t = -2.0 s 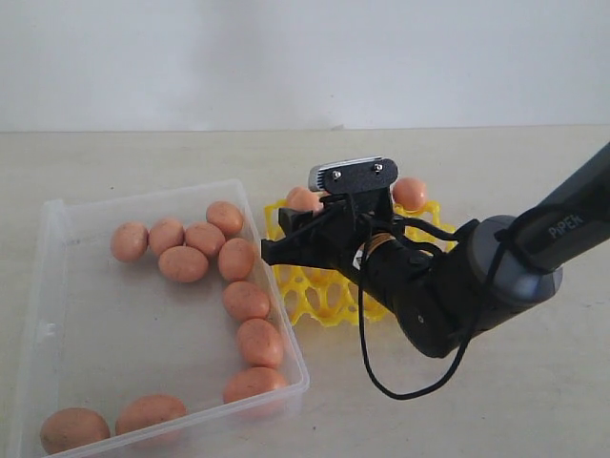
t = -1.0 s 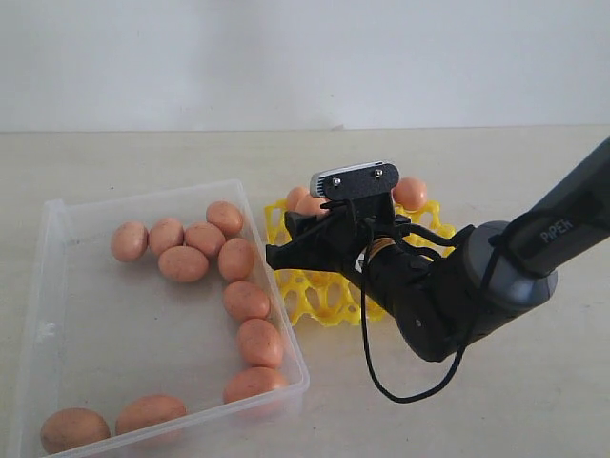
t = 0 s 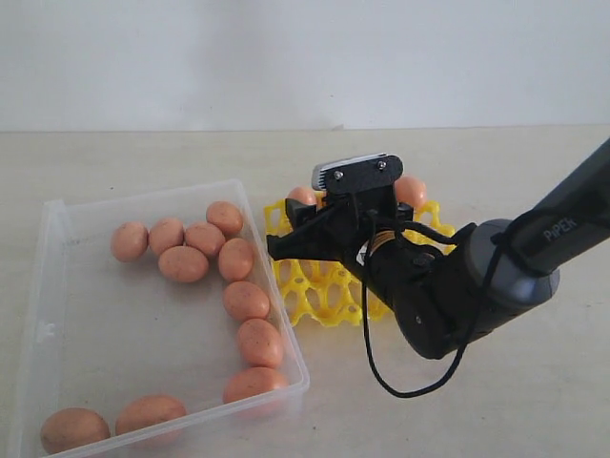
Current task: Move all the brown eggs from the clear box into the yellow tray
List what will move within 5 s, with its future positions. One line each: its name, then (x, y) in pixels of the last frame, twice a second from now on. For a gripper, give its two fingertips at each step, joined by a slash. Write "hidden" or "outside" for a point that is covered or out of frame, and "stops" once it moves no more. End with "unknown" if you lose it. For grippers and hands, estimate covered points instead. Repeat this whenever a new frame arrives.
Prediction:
brown egg: (183, 264) (183, 264) (183, 264) (183, 264) (188, 270) hidden hidden hidden (202, 275) hidden (283, 187)
brown egg: (167, 237) (167, 237) hidden hidden hidden hidden hidden hidden hidden (177, 245) (172, 240)
robot's right gripper: (288, 206)/(328, 197) (197, 175)/(243, 149) (172, 289)/(184, 243) (169, 290)/(178, 245) (180, 300)/(192, 255) (194, 306)/(213, 263) (183, 288)/(216, 252) (169, 279)/(203, 244) (179, 288)/(212, 253) (179, 291)/(209, 259) (218, 190)/(259, 175)

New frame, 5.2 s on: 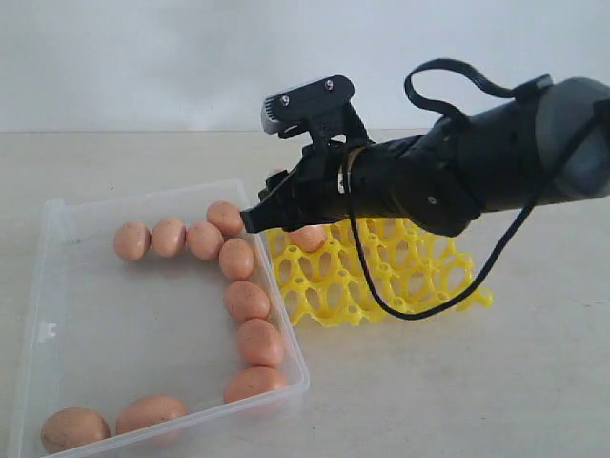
brown egg: (283, 187) (333, 157) (345, 180) (345, 195) (342, 200) (344, 197) (345, 190) (346, 183) (346, 181) (345, 193) (346, 195)
robot's right gripper: (265, 200)/(302, 183) (312, 168)/(350, 157) (322, 195)/(359, 186) (330, 206)/(365, 198) (328, 213)/(363, 204) (326, 216)/(362, 207) (335, 193)/(372, 186) (329, 183)/(366, 177) (325, 184)/(362, 179) (326, 202)/(361, 196) (327, 200)/(362, 195)

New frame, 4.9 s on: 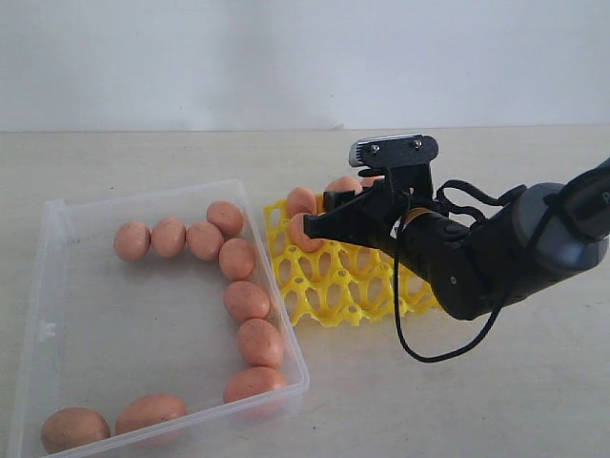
brown egg: (346, 195) hidden hidden (347, 226) (347, 226) (347, 226) (347, 226) hidden hidden (347, 226) (347, 226)
robot's right gripper: (326, 200)/(362, 195) (326, 200)/(363, 195) (327, 178)/(372, 171) (193, 149)/(243, 123) (61, 217)/(122, 207) (90, 223)/(146, 216) (92, 232)/(146, 226) (100, 239)/(152, 232) (106, 250)/(156, 241) (105, 248)/(155, 231) (81, 214)/(125, 178)

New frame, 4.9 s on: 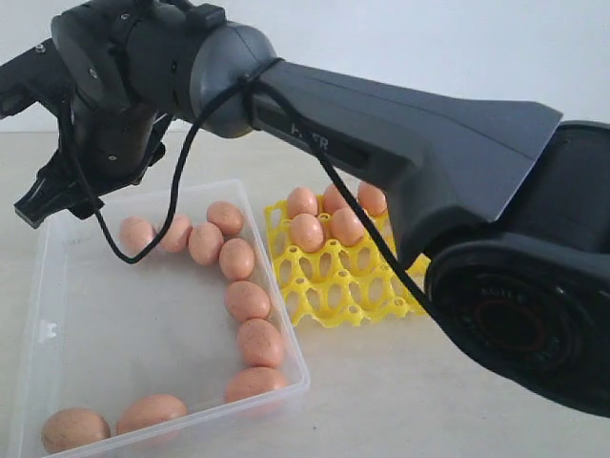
brown egg: (138, 235) (138, 235) (138, 235) (138, 235) (138, 235) hidden (141, 189) (226, 146) (354, 138) (393, 165) (389, 169)
robot's right gripper: (80, 207)/(125, 171) (102, 245)/(137, 207) (108, 251)/(142, 213) (122, 246)/(155, 210) (119, 252)/(154, 218) (120, 247)/(148, 219) (112, 181)/(150, 161) (166, 148)/(208, 132) (365, 153)/(406, 131) (372, 186)/(412, 167) (362, 179)/(402, 170)

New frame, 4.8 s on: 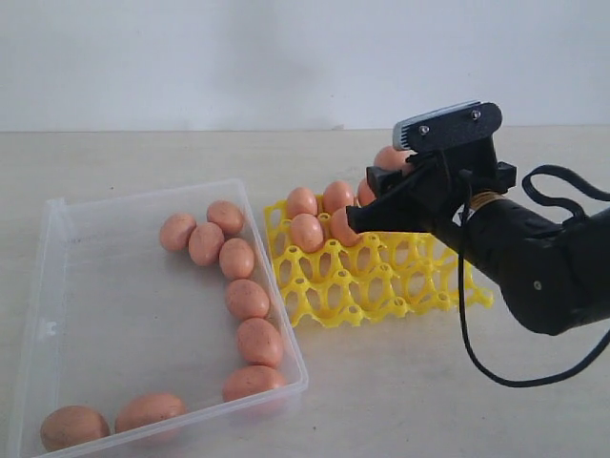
brown egg: (392, 165) (384, 175) (380, 183) (380, 187) (381, 191) (382, 195) (383, 199) hidden (386, 221) stops
robot's right gripper: (368, 177)/(409, 164) (353, 175)/(391, 168) (356, 191)/(394, 185) (359, 197)/(396, 191) (359, 197)/(396, 191) (361, 200)/(398, 194) (360, 205)/(399, 200) (362, 211)/(410, 205) (365, 149)/(419, 143) (306, 181)/(359, 165) (129, 195)/(187, 186)

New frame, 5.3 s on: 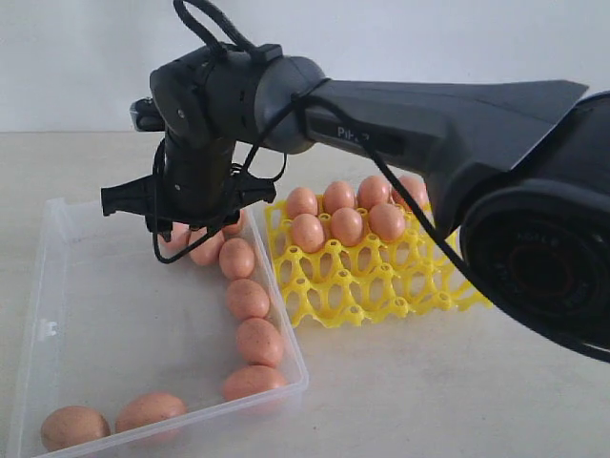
brown egg: (206, 244) (206, 244) (206, 244) (206, 244) (205, 243) (205, 241) (257, 216) (342, 176) (405, 163) (431, 185) (431, 190)
brown egg: (177, 232) (177, 232) (177, 232) hidden hidden hidden hidden hidden (177, 235) (194, 243) (215, 243)
robot's right gripper: (168, 230)/(213, 225) (157, 225)/(216, 219) (166, 231)/(219, 224) (179, 236)/(231, 227) (179, 248)/(229, 238) (182, 248)/(230, 238) (143, 194)/(185, 186) (249, 115)/(292, 111) (399, 167)/(441, 159) (408, 195)/(448, 190) (408, 198)/(448, 193)

